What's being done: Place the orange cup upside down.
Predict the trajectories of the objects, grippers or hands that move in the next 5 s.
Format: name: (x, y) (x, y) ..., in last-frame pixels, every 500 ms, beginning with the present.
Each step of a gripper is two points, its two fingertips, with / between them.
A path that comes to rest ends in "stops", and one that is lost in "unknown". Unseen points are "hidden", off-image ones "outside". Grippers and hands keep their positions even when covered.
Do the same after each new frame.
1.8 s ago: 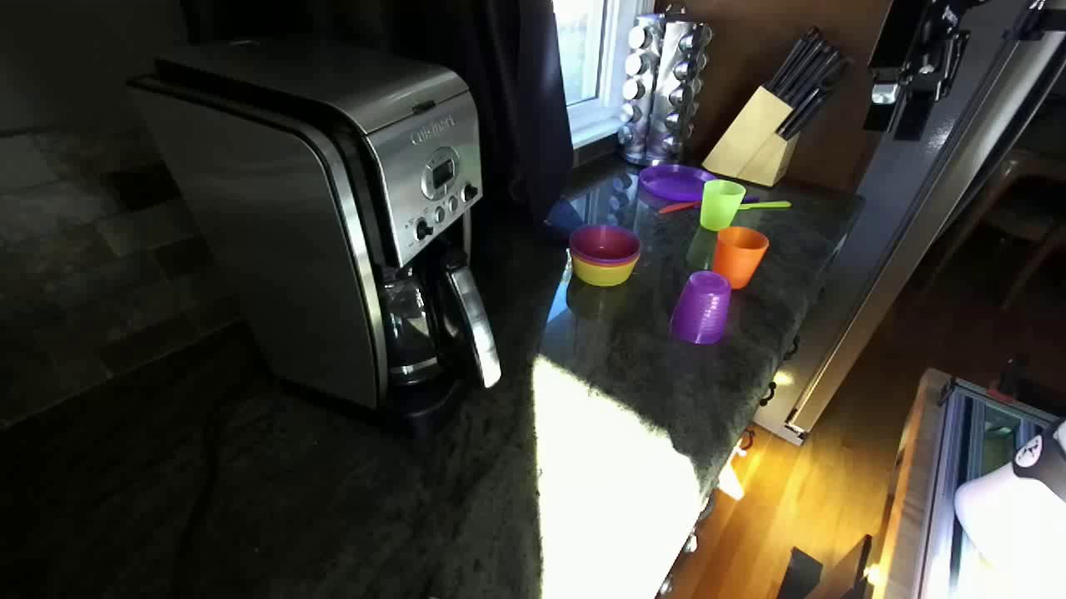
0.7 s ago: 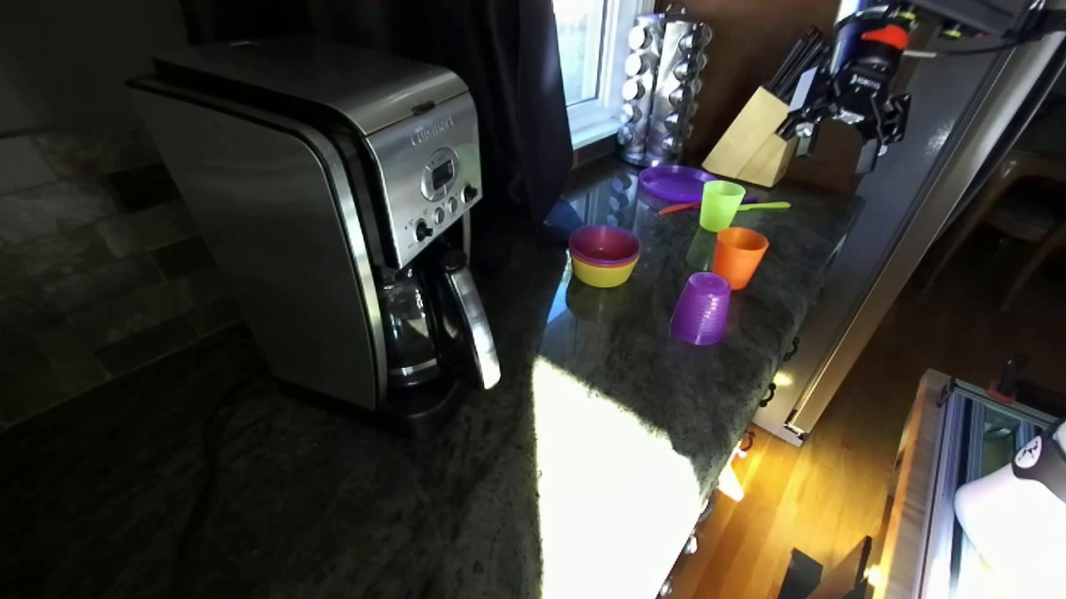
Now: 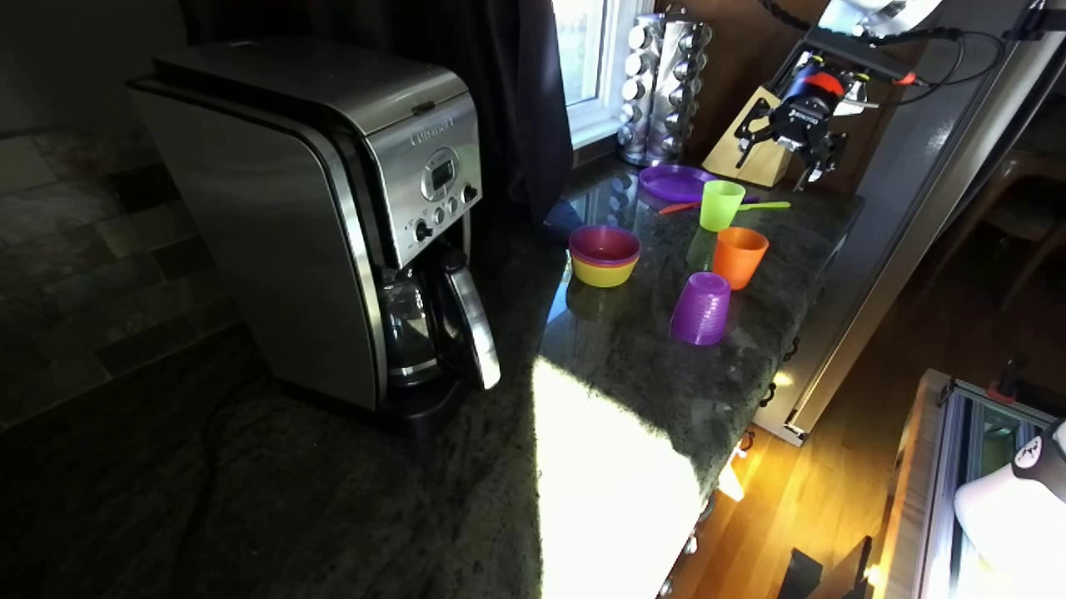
gripper: (797, 193)/(743, 170) (773, 206)/(726, 181) (780, 222)/(732, 200) (790, 248)/(739, 229) (784, 257)/(735, 237) (780, 266)/(731, 247) (772, 272)/(722, 253) (763, 277)/(714, 258) stops

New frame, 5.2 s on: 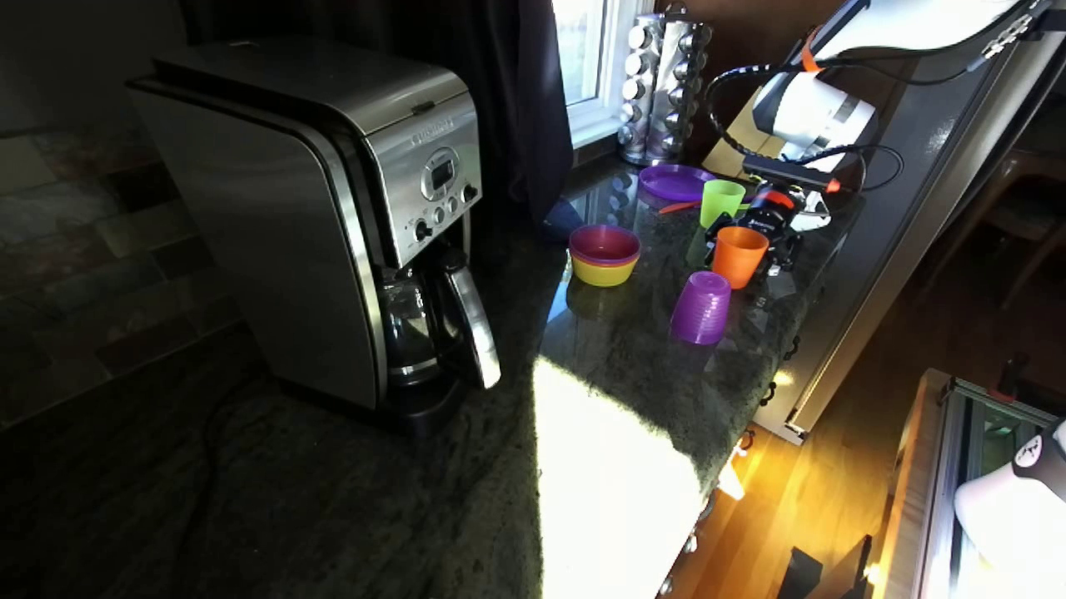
orange cup: (738, 256) (736, 256) (734, 255) (732, 250) (726, 226) (726, 206) (730, 197) (729, 201) (737, 203) (738, 192) (739, 175)
gripper: (759, 285)/(710, 267) (758, 285)/(709, 267) (747, 285)/(713, 272) (744, 282)/(710, 269) (735, 256)/(703, 240) (735, 232)/(707, 212) (744, 217)/(716, 197) (740, 214)/(710, 195) (752, 208)/(720, 191) (766, 181)/(734, 165) (774, 152)/(739, 138)

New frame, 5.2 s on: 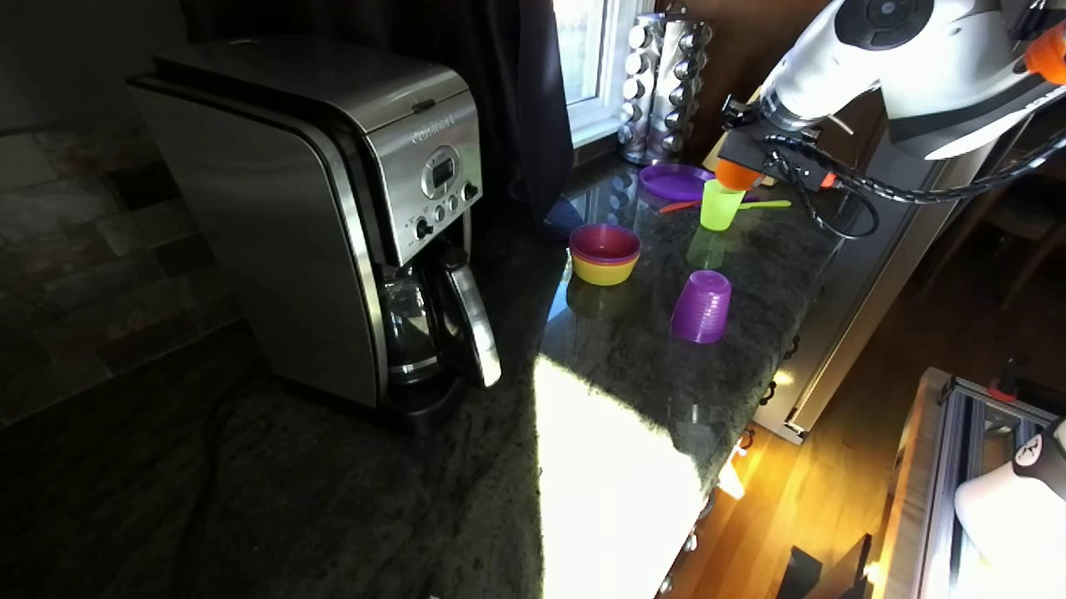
orange cup: (739, 168) (720, 168) (714, 167) (717, 178) (718, 195) (715, 204) (711, 210) (708, 214) (707, 218) stops
gripper: (765, 151)/(730, 139) (738, 156)/(703, 146) (734, 131)/(699, 124) (741, 139)/(707, 133) (747, 165)/(714, 159) (735, 170)/(703, 164) (732, 172)/(700, 165) (728, 182)/(697, 175) (733, 182)/(701, 175) (733, 185)/(687, 177) (726, 196)/(682, 185)

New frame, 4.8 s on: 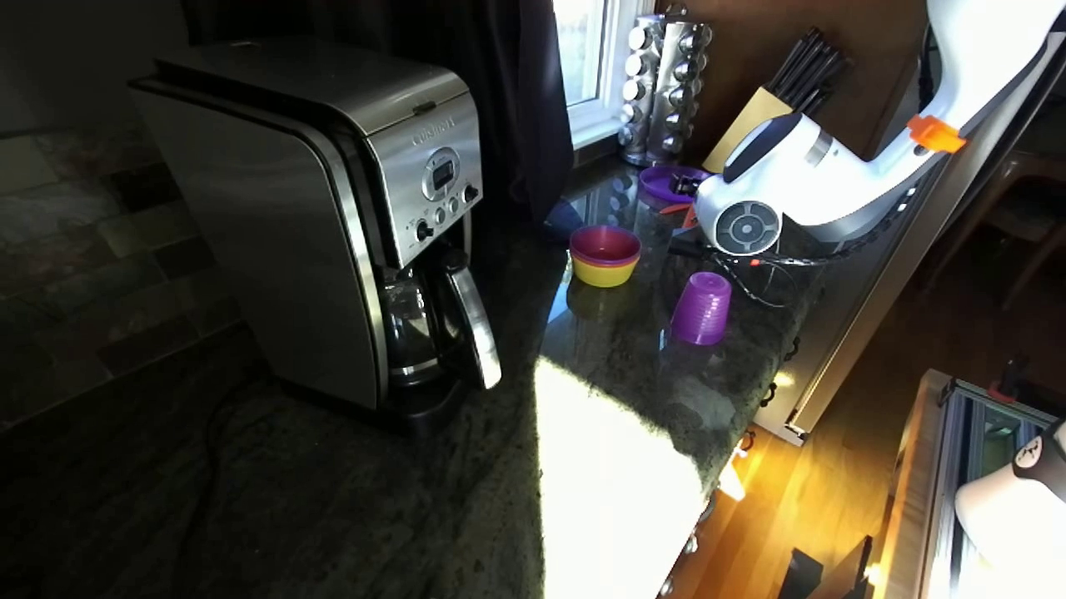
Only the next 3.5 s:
gripper: (728, 190)/(683, 181) (733, 193)/(689, 177) (757, 163)/(713, 145) (778, 164)/(731, 153) (769, 171)/(722, 166) (761, 178)/(715, 177) (790, 144)/(744, 145) (801, 124)/(756, 128)

